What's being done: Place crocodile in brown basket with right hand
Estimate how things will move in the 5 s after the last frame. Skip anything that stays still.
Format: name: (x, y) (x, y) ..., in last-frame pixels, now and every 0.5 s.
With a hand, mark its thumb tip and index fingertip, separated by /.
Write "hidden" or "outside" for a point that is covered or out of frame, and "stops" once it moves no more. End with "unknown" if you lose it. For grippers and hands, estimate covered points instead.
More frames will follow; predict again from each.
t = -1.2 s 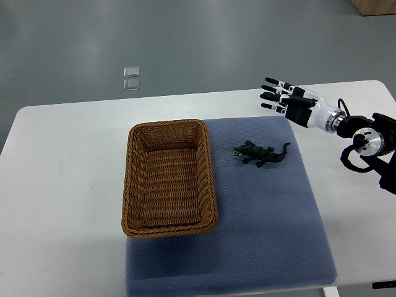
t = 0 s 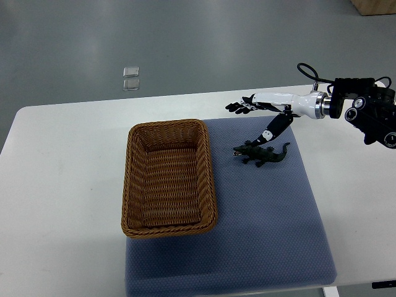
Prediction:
dark green toy crocodile: (261, 153) (261, 153) (261, 153) (261, 153) (261, 153) (261, 154) (262, 155) (262, 156) (263, 157) (261, 150) (251, 129)
white and black robot hand: (256, 143)/(230, 110) (259, 153)/(227, 123) (258, 160)/(223, 132) (256, 165)/(223, 139) (254, 165)/(226, 144) (254, 163)/(227, 148) (253, 160)/(229, 150) (252, 158)/(231, 152) (251, 156)/(232, 153) (249, 149)/(229, 146) (240, 128)/(219, 126)

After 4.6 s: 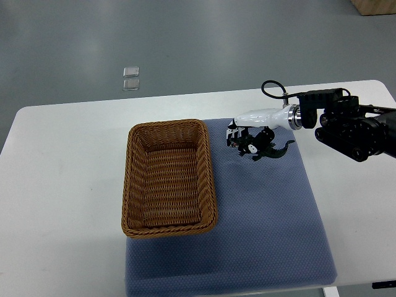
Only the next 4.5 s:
dark green toy crocodile: (260, 148) (249, 124) (213, 138) (176, 152) (177, 159) (178, 164) (171, 165) stops
white and black robot hand: (248, 147)/(228, 145) (238, 123)/(217, 121) (202, 138)/(180, 137) (167, 153)/(142, 153) (168, 159)/(144, 158) (170, 165)/(145, 163) (172, 170)/(123, 144) (182, 133)/(157, 101) (201, 101)/(194, 69) (243, 94)/(234, 75)

